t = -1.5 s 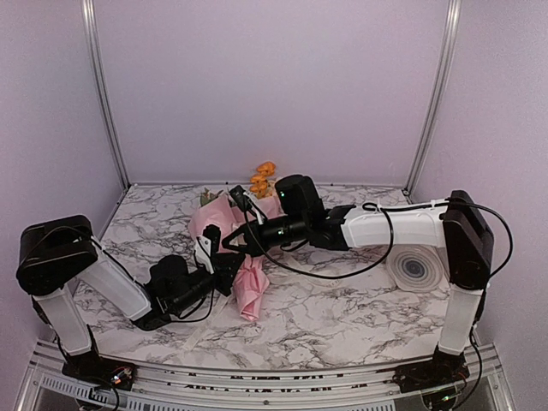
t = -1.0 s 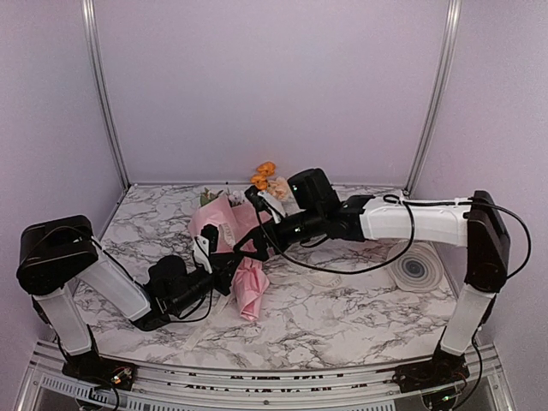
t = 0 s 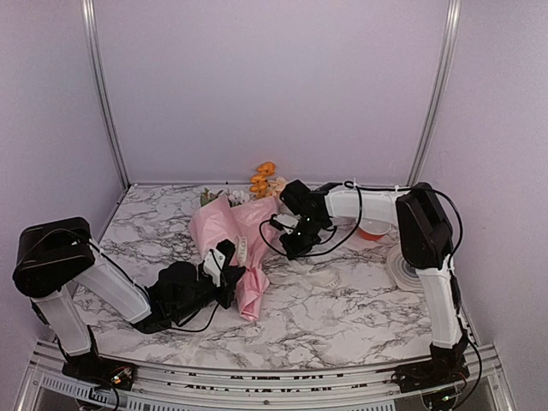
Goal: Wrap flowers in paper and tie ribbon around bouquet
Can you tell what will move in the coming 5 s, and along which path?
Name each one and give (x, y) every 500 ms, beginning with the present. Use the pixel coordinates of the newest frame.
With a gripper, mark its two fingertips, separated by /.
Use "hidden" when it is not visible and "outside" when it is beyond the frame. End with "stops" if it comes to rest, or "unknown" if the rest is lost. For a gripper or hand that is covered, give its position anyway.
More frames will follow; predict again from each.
cream printed ribbon: (242, 265) (238, 258) (234, 250) (240, 258) (245, 266) (249, 272) (247, 275) (245, 275) (241, 277) (233, 281) (231, 283)
robot's left gripper: (245, 270)/(245, 270) (245, 271)/(245, 271) (249, 279)/(249, 279) (248, 279)/(248, 279) (248, 279)/(248, 279) (250, 281)/(250, 281) (251, 281)/(251, 281) (250, 280)/(250, 280) (238, 275)/(253, 286) (191, 308)/(215, 312) (186, 302)/(206, 305)
robot's right gripper: (290, 258)/(290, 258) (281, 216)/(281, 216) (188, 179)/(188, 179) (150, 218)/(152, 216) (172, 201)/(190, 180) (258, 257)/(261, 240) (255, 277)/(253, 260) (252, 270)/(252, 268) (250, 263)/(250, 263) stops

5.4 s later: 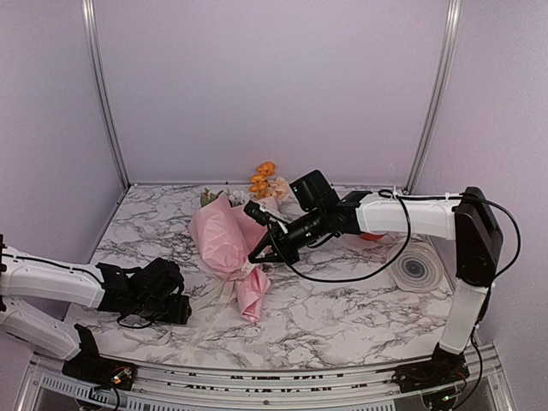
cream printed ribbon: (231, 283) (238, 289) (244, 295) (243, 296) (244, 299) (246, 297) (246, 294) (246, 291) stops
robot's left gripper: (169, 309)/(190, 311) (205, 293)/(205, 293) (286, 275)/(286, 275) (280, 288)/(280, 288) (281, 287)/(290, 298) (236, 253)/(251, 270) (230, 247)/(250, 262) (242, 249)/(242, 249) (241, 245)/(241, 245) stops
robot's right gripper: (251, 260)/(251, 260) (250, 259)/(250, 259) (254, 245)/(254, 245) (257, 246)/(257, 246) (257, 243)/(257, 243) (257, 242)/(257, 242) (241, 248)/(241, 248) (236, 243)/(238, 243) (261, 235)/(267, 232) (250, 258)/(255, 253) (251, 259)/(254, 257)

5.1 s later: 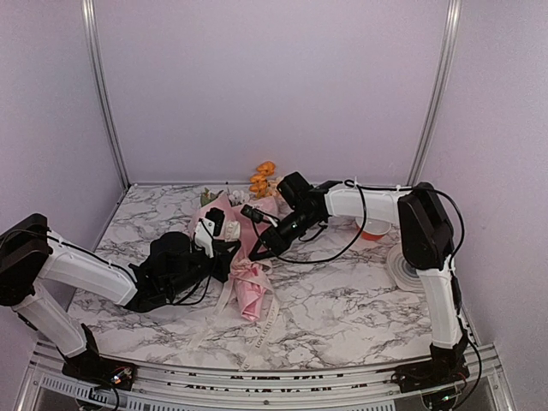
cream printed ribbon: (246, 288) (246, 288) (246, 288) (246, 288) (246, 288) (246, 290) (243, 299) stops
robot's left gripper: (240, 244)/(240, 244) (238, 244)/(238, 244) (237, 243)/(237, 243) (236, 245)/(236, 245) (237, 245)/(237, 245) (237, 250)/(237, 250) (238, 252)/(238, 252) (237, 251)/(237, 251) (214, 254)/(227, 255) (210, 253)/(223, 259) (248, 283)/(251, 289)
robot's right gripper: (251, 260)/(253, 257) (252, 263)/(252, 263) (254, 260)/(254, 260) (261, 264)/(264, 260) (262, 264)/(262, 264) (256, 261)/(256, 261) (254, 288)/(254, 287) (261, 265)/(263, 263) (252, 270)/(253, 269) (254, 278)/(255, 277) (254, 279)/(255, 277)

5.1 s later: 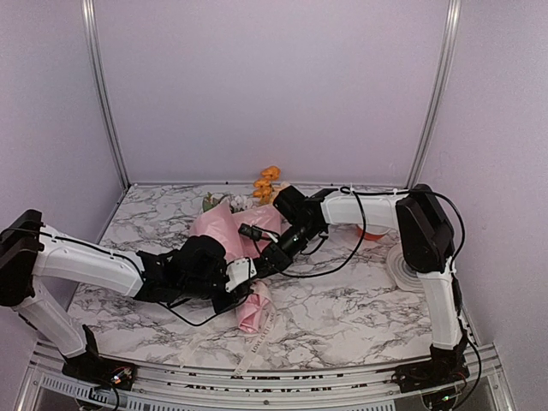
cream printed ribbon: (241, 302) (241, 300) (240, 298) (240, 296) (241, 294) (241, 292) (242, 290) (242, 286) (241, 282) (239, 279) (239, 278)
robot's left gripper: (250, 287)/(251, 291) (243, 276)/(245, 281) (243, 267)/(244, 269) (243, 271)/(243, 271) (243, 270)/(243, 270) (233, 257)/(242, 269) (244, 267)/(246, 271) (245, 270)/(245, 271) (214, 254)/(233, 275) (183, 277)/(210, 290) (205, 287)/(206, 288)
robot's right gripper: (254, 279)/(255, 277) (253, 279)/(254, 278) (248, 275)/(249, 273) (246, 275)/(247, 273) (246, 278)/(246, 278) (246, 277)/(247, 277) (246, 268)/(246, 268) (252, 259)/(252, 259) (255, 255)/(255, 255) stops

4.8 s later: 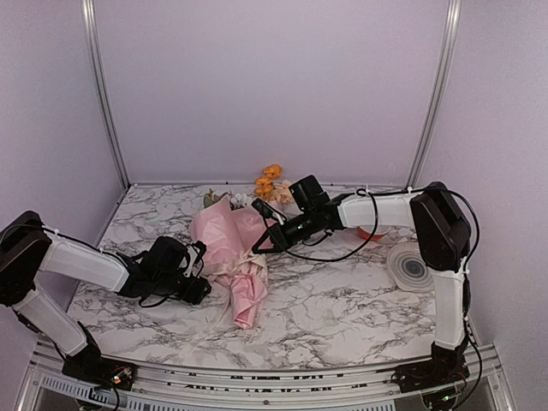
cream printed ribbon: (239, 279) (239, 276) (236, 276) (234, 277) (232, 278) (231, 278) (229, 279) stops
robot's left gripper: (193, 282)/(210, 290) (200, 292)/(200, 292) (191, 285)/(191, 285) (187, 281)/(187, 281) stops
robot's right gripper: (254, 251)/(254, 251) (268, 248)/(268, 248) (281, 253)/(281, 253) (286, 263)/(286, 263) (288, 255)/(296, 255) (260, 298)/(269, 295) (262, 296)/(262, 296) (250, 273)/(250, 273) (211, 304)/(213, 300) (252, 251)/(263, 235) (273, 284)/(276, 259)

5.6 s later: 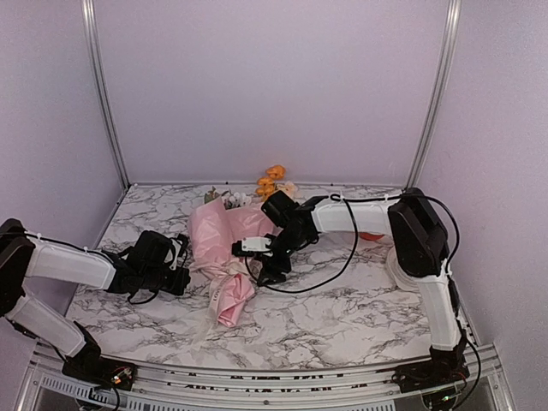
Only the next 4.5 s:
robot's left gripper: (189, 280)/(189, 280) (189, 278)/(189, 278) (182, 274)/(182, 274) (178, 285)/(179, 285) (169, 263)/(187, 264) (225, 258)/(234, 266) (229, 267)/(231, 268) (218, 270)/(218, 270) (185, 265)/(195, 267) (182, 294)/(193, 300)
robot's right gripper: (260, 285)/(258, 262) (256, 282)/(257, 276) (270, 267)/(270, 267) (266, 278)/(266, 278) (252, 268)/(252, 268) (248, 269)/(248, 269) (243, 267)/(243, 267) stops

